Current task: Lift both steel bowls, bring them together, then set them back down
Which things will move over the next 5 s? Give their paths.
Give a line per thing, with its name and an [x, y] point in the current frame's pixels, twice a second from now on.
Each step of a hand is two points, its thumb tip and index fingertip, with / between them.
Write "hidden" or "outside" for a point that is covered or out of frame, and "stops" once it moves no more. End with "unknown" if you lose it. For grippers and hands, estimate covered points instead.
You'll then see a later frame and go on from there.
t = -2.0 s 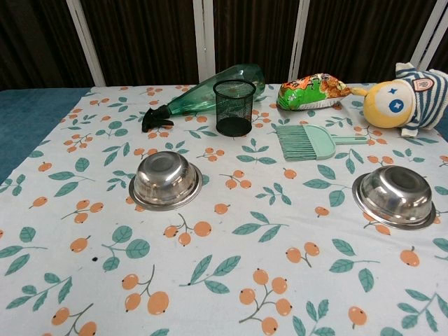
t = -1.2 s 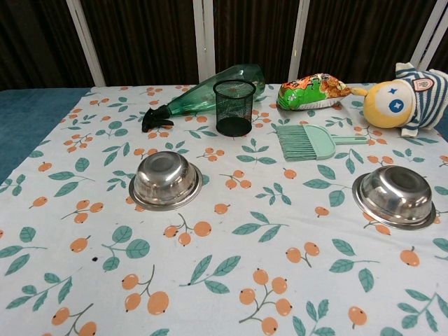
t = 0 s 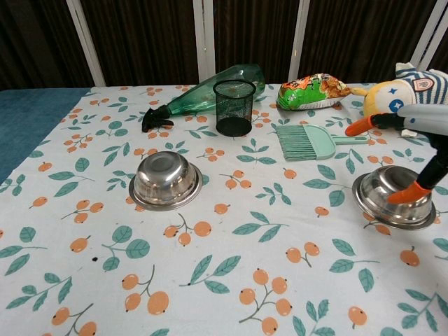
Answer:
steel bowl: [394, 197] [394, 197] [394, 197] [394, 199] [392, 201] [388, 197] [396, 162] [419, 130] [436, 117] [442, 113] [446, 109]
left robot hand: outside outside outside outside outside outside outside [31, 164]/[73, 117] [108, 185]/[142, 137] [153, 200]/[183, 151] [166, 207]/[195, 158]
right robot hand: [389, 200]/[346, 133] [379, 207]/[342, 149] [397, 212]/[359, 157] [399, 218]/[362, 163] [397, 224]/[361, 177] [392, 216]/[357, 171] [400, 183]/[366, 136] [428, 154]/[391, 104] [445, 141]/[409, 94] [447, 135]/[415, 88] [447, 133]/[424, 85]

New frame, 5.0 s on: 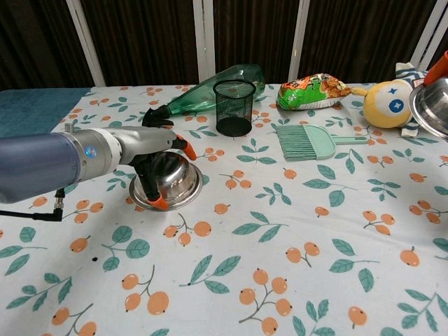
steel bowl: [166, 181] [164, 190] [157, 172] [160, 146] [150, 71] [158, 48] [179, 37] [182, 30] [186, 39] [195, 43] [182, 45]
steel bowl: [446, 109] [447, 108] [445, 109] [424, 87] [376, 54] [335, 25] [285, 18] [262, 34] [240, 39] [227, 42] [243, 40]
left robot hand: [166, 207]/[195, 158] [165, 213]/[189, 169] [158, 195]/[182, 150] [165, 164]/[180, 118] [158, 66]/[150, 38] [165, 43]/[155, 18] [184, 26]/[169, 6] [185, 14]/[169, 0] [191, 27]/[177, 2] [203, 35]/[184, 10] [190, 35]/[172, 4]
right robot hand: [447, 133]/[424, 85] [447, 132]/[427, 83] [447, 132]/[423, 85] [430, 108]/[400, 60] [377, 70]/[358, 18] [330, 16]/[329, 0] [278, 2]/[284, 0] [256, 13]/[262, 0] [231, 17]/[240, 0] [216, 18]/[228, 1] [235, 15]/[244, 0]

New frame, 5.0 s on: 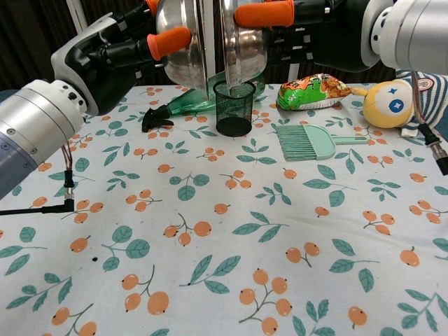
steel bowl: [182, 45] [195, 46] [180, 40] [188, 45] [188, 46] [146, 40] [91, 108] [98, 148] [133, 172] [140, 185] [140, 185]
steel bowl: [243, 40] [234, 50] [250, 43] [244, 49] [248, 47] [302, 33] [339, 99] [342, 142] [340, 156] [332, 167] [332, 167]
left robot hand: [190, 35]/[172, 4] [204, 39]/[185, 6] [188, 30]/[172, 2] [197, 38]/[179, 7] [197, 39]/[180, 5] [155, 41]/[146, 0] [102, 116]/[106, 74] [113, 152]/[111, 118] [145, 175]/[147, 144] [154, 163]/[158, 121] [141, 143]/[153, 94]
right robot hand: [235, 15]/[244, 0] [225, 31]/[235, 10] [242, 22]/[252, 3] [236, 32]/[246, 10] [240, 28]/[250, 7] [295, 30]/[302, 0] [346, 116]/[314, 67] [351, 164]/[313, 119] [351, 176]/[314, 134] [360, 163]/[324, 106] [361, 133]/[337, 69]

